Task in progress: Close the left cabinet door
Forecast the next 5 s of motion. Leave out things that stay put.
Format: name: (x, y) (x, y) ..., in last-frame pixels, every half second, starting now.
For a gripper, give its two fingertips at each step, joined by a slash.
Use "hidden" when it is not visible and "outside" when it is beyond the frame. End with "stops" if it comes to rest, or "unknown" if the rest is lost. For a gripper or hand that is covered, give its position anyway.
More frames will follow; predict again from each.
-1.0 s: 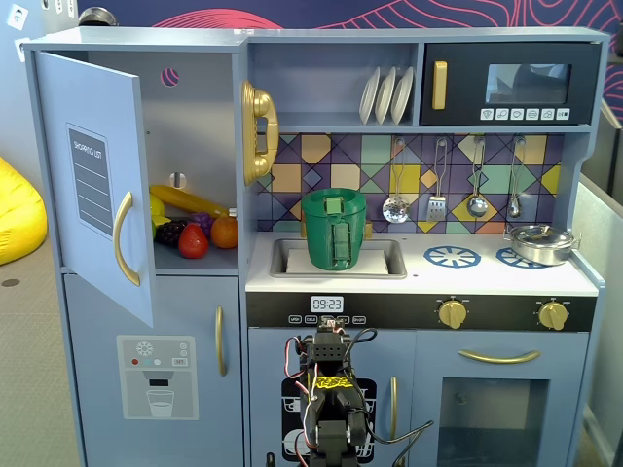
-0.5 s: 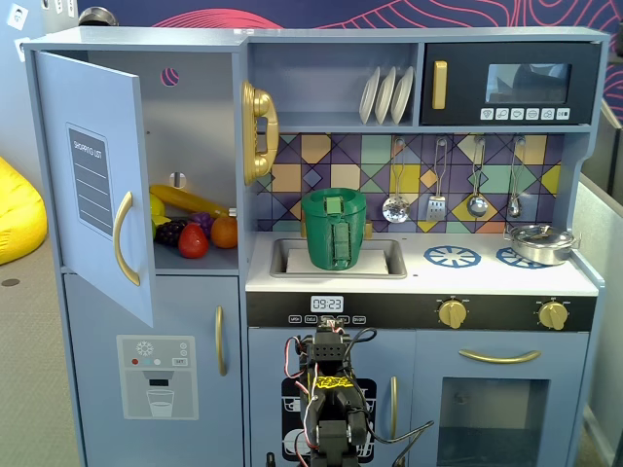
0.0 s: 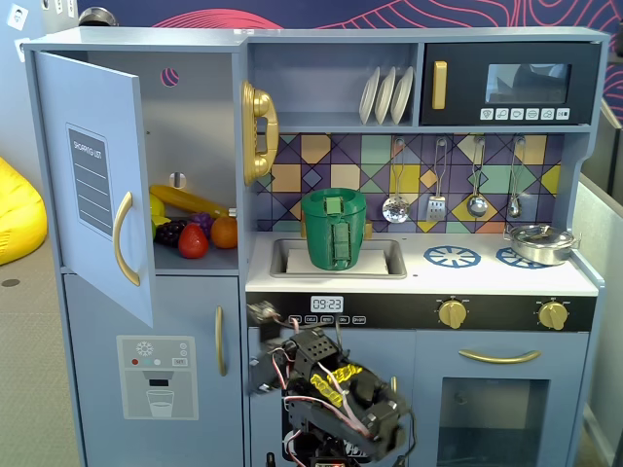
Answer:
blue cabinet door with shopping list: (97, 180) (97, 180) (97, 180) (101, 179) (109, 177) (125, 170) (139, 162) stops
gripper: (275, 406)/(275, 406) (145, 365)/(145, 365) (86, 328)/(86, 328) (68, 315)/(68, 315) (97, 304)/(97, 304) (146, 275)/(146, 275) (192, 252)/(192, 252) (206, 247)/(206, 247) (221, 269)/(221, 269) (277, 316)/(277, 316) (337, 387)/(337, 387)

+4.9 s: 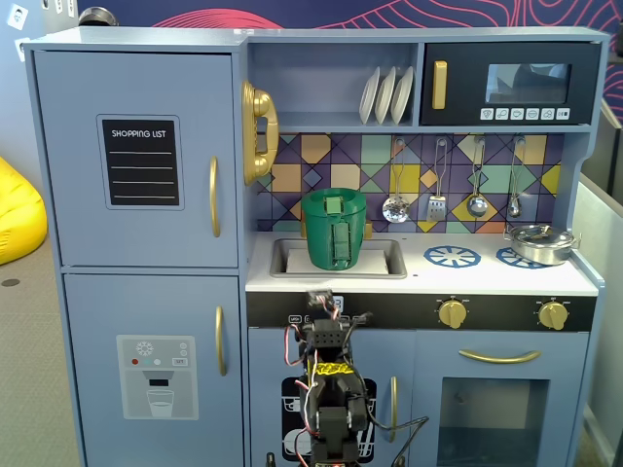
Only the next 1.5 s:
gripper: (331, 376)/(331, 376) (343, 418)/(343, 418) (341, 431)/(341, 431) unknown

